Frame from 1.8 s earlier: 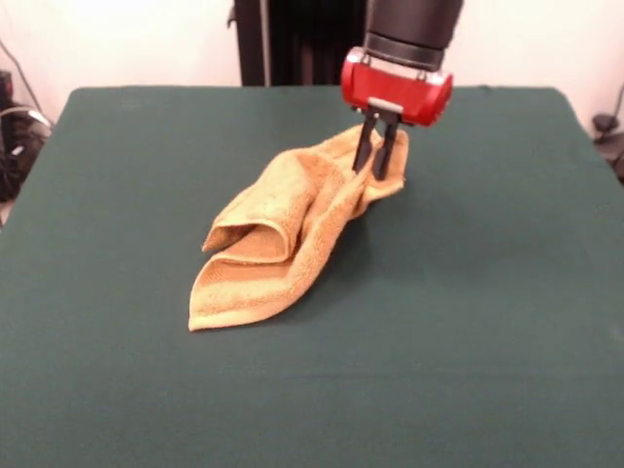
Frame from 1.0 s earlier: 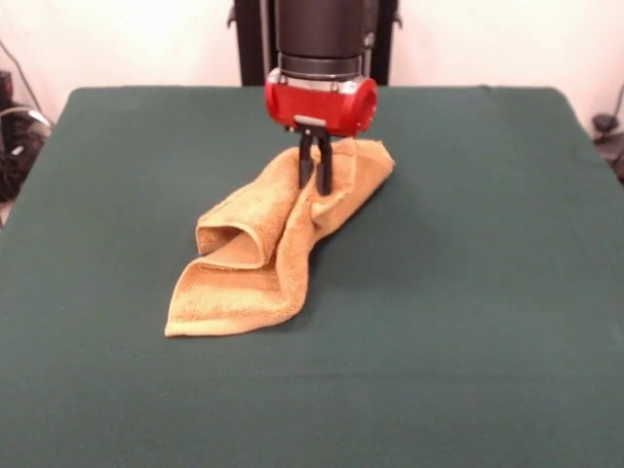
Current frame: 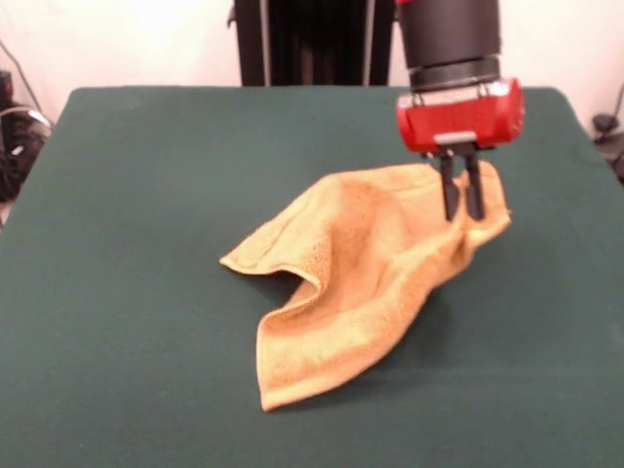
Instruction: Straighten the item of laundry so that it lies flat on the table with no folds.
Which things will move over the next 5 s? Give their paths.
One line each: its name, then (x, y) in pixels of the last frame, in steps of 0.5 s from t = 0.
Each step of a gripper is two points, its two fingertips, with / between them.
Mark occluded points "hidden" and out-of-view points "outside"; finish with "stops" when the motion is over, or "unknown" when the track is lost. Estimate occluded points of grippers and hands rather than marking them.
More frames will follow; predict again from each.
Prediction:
orange towel: (357, 271) (396, 308) (436, 316) (456, 322) stops
gripper: (469, 217)/(468, 217) (536, 273)/(534, 273) (602, 270)/(601, 270) outside/(592, 253) outside/(587, 231) (524, 209)/(482, 214) (375, 213)/(341, 208) (296, 204)/(266, 196) (284, 217)/(254, 207) (281, 216)/(251, 206) (257, 214)/(227, 203)

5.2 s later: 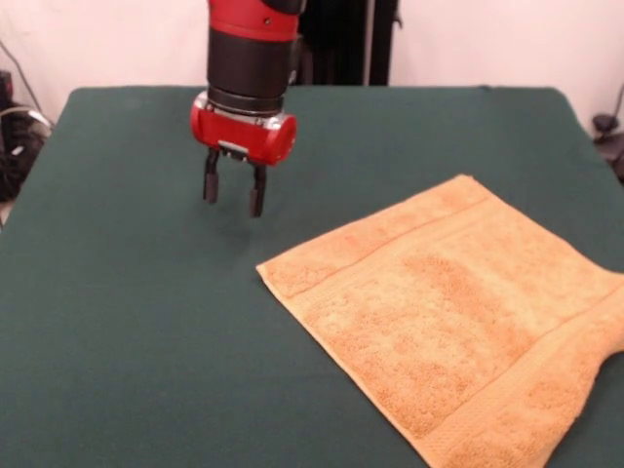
gripper: (253, 215)/(221, 204) (275, 237)/(239, 227) (298, 269)/(259, 259) (281, 302)/(244, 292) (291, 315)/(254, 305) (303, 318)/(265, 308) (293, 317)/(256, 306) (294, 316)/(257, 305) (292, 315)/(255, 304) (243, 263)/(207, 251) (240, 235)/(203, 223)

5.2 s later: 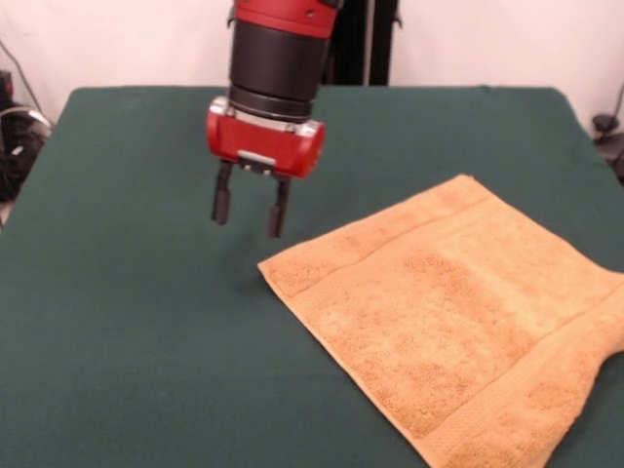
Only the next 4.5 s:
orange towel: (457, 325) (457, 325) (457, 325) (458, 326) (460, 328) (460, 328) (445, 325) (405, 320) (371, 315) (370, 315)
gripper: (266, 237)/(227, 226) (301, 245)/(262, 236) (311, 267)/(274, 258) (312, 287)/(276, 278) (304, 292)/(304, 292) (303, 291)/(303, 291) (295, 287)/(295, 287) (236, 276)/(236, 276) (208, 267)/(208, 267) (210, 268)/(176, 258)

